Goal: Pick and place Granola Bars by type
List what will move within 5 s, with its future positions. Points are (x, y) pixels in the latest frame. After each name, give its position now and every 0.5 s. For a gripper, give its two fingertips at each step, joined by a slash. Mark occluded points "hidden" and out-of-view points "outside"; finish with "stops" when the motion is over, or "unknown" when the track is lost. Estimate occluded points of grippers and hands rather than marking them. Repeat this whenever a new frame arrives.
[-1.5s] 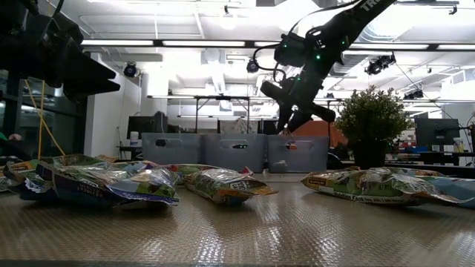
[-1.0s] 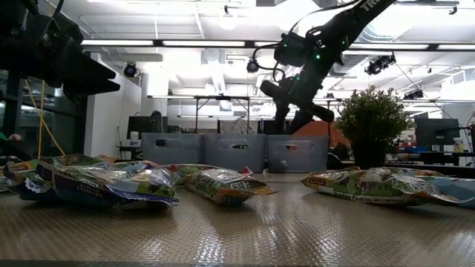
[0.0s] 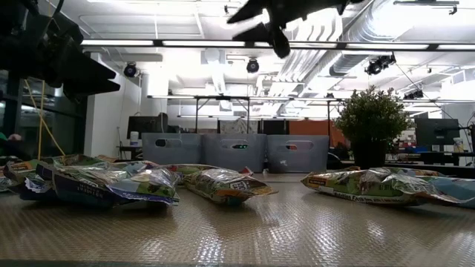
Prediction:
robot's right gripper: (226, 23)/(232, 36) outside (203, 12)/(209, 26) (189, 76)/(196, 87) (188, 117)/(192, 124) (180, 123)/(184, 128) (175, 148)/(181, 152) (176, 169)/(181, 170) (176, 180)/(181, 179) stops

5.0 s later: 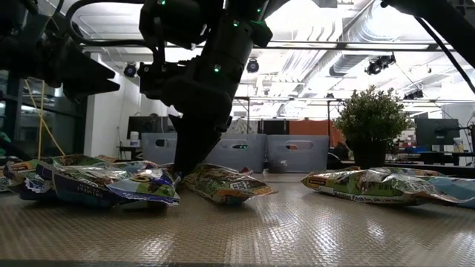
red-edged granola bar: (198, 173) (182, 131) (166, 90) (219, 73) (295, 86) (281, 72) (269, 78) (293, 111) (290, 140) (290, 147) (292, 158)
robot's right gripper: (176, 181)/(179, 179) (167, 169)/(170, 170) (143, 97)/(147, 101) (205, 76)/(207, 80) (280, 93)/(282, 95) (263, 71)/(267, 74) (256, 72)/(260, 74) (286, 112)/(290, 113) (282, 144)/(286, 146) (279, 145)/(286, 147) (271, 132)/(282, 137)

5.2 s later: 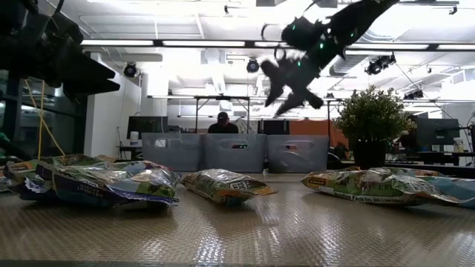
robot's right gripper: (263, 110)/(273, 116) (231, 34)/(236, 44) (206, 8)/(212, 19) (168, 41)/(170, 53) (153, 67)/(153, 76) (146, 60)/(145, 65) (138, 109)/(133, 108) (142, 148)/(134, 140) (148, 151)/(140, 145) (149, 163)/(140, 157) (148, 175)/(141, 169)

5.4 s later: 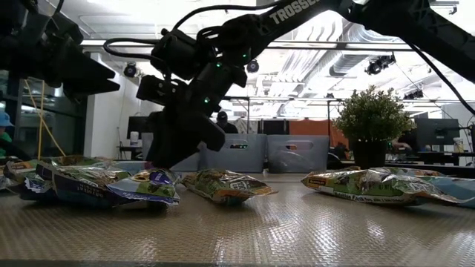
light blue granola bar: (129, 168) (134, 159) (146, 145) (183, 118) (217, 84) (247, 90) (275, 107) (294, 130) (297, 152) (296, 157) (295, 158)
robot's right gripper: (147, 173)/(143, 170) (149, 174)/(148, 171) (164, 149)/(164, 147) (207, 124)/(207, 123) (222, 85)/(226, 86) (265, 85)/(271, 85) (287, 94)/(293, 94) (297, 135)/(303, 135) (290, 154)/(298, 154) (284, 153)/(298, 153) (253, 107)/(265, 111)

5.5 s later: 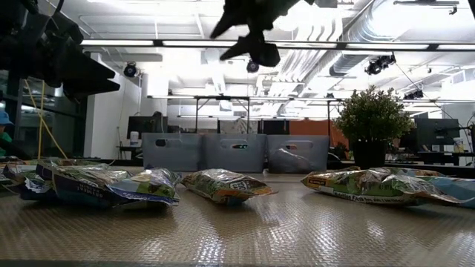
robot's right gripper: (211, 38)/(220, 55) (286, 56)/(290, 71) (376, 99)/(365, 101) (414, 120)/(399, 121) (429, 138)/(409, 144) (416, 139)/(397, 146) (400, 138)/(381, 148) (408, 172)/(380, 175) (417, 191)/(384, 188) (430, 194)/(399, 189) (427, 194)/(406, 191)

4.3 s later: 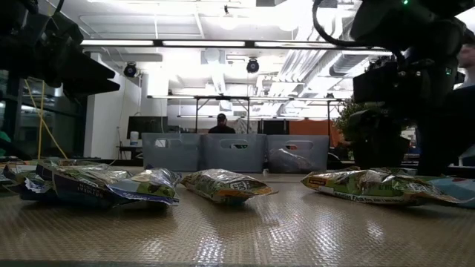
orange and teal granola bar: (393, 177) (393, 177) (393, 177) (383, 167) (369, 155) (293, 63) (257, 2) hidden hidden (217, 76) (228, 112)
robot's right gripper: (425, 194)/(391, 188) (430, 194)/(405, 191) (422, 193)/(405, 191) (418, 193)/(406, 191) (387, 170)/(378, 169) (300, 78)/(296, 84) outside outside outside (215, 57)/(220, 60) (224, 123)/(230, 126)

